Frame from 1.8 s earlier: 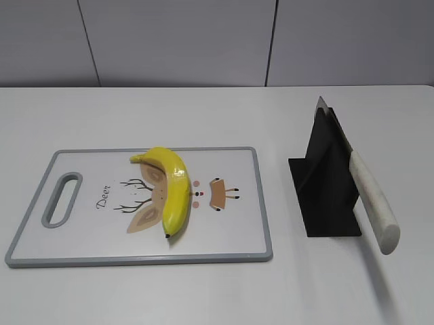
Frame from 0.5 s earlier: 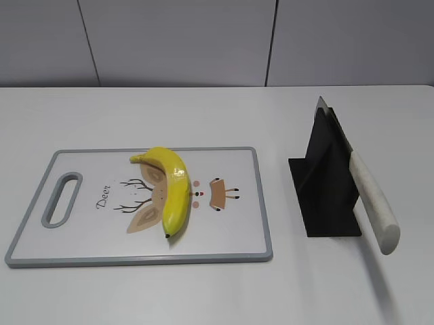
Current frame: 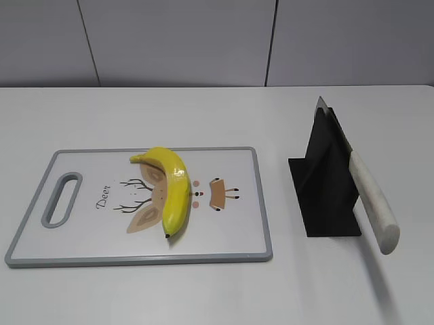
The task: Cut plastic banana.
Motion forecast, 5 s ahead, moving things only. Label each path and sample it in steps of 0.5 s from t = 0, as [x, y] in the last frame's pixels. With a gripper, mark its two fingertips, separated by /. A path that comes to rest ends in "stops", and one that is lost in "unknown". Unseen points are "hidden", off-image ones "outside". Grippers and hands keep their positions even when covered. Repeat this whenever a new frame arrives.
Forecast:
knife with white handle: [358, 173] [358, 173] [358, 173] [358, 173] [358, 173] [358, 173] [357, 173] [362, 163] [376, 135] [378, 87] [342, 47]
robot's right gripper: outside outside outside [425, 200]/outside [364, 195]/[406, 192] [355, 221]/[394, 219] [364, 225]/[378, 225] [366, 208]/[380, 208] [384, 184]/[399, 184] [402, 143]/[417, 142] [383, 80]/[394, 75]

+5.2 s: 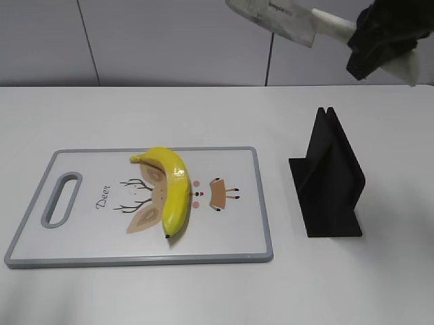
knife with white handle: [319, 31] [233, 62] [204, 79] [199, 87] [198, 96] [199, 125] [200, 160] [197, 138] [194, 117] [198, 93] [215, 67]
robot's left gripper: outside outside/[26, 49] [130, 54]/[126, 95] [139, 79]/[138, 98] [138, 100]/[137, 101] [145, 137]/[145, 137] [148, 184]/[148, 184] [147, 178]/[147, 178] [130, 128]/[130, 128] [127, 111]/[127, 117] [125, 62]/[131, 110]
robot's right gripper: [361, 67]/[370, 60] [312, 82]/[312, 73] [283, 90]/[281, 81] [276, 107]/[274, 99] [272, 103]/[270, 94] [267, 135]/[266, 127] [262, 174]/[260, 166] [262, 166]/[260, 158] [263, 121]/[262, 112] [264, 112]/[263, 103] [275, 112]/[274, 104]

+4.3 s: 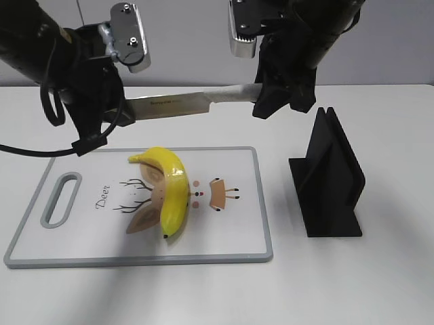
knife with white handle: [193, 103] [209, 76] [225, 50] [246, 23] [308, 13] [353, 32] [365, 101] [365, 138] [362, 158] [359, 162] [356, 165]
robot's left gripper: [126, 116]/[126, 116] [128, 73]/[132, 118] [87, 14]/[111, 62] outside outside outside stops
robot's right gripper: [264, 111]/[263, 102] [275, 112]/[273, 104] [278, 104]/[280, 97] [275, 46]/[284, 43] [307, 22]/[319, 21] [379, 54]/[393, 53] [379, 134]/[394, 133] [378, 169]/[392, 168] [372, 191]/[386, 191] [344, 184]/[401, 185] [385, 136]/outside

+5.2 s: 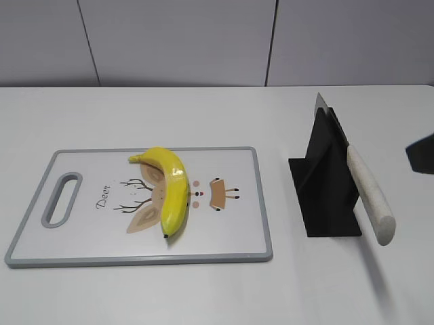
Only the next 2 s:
robot's right gripper: [426, 155]/outside outside outside stops

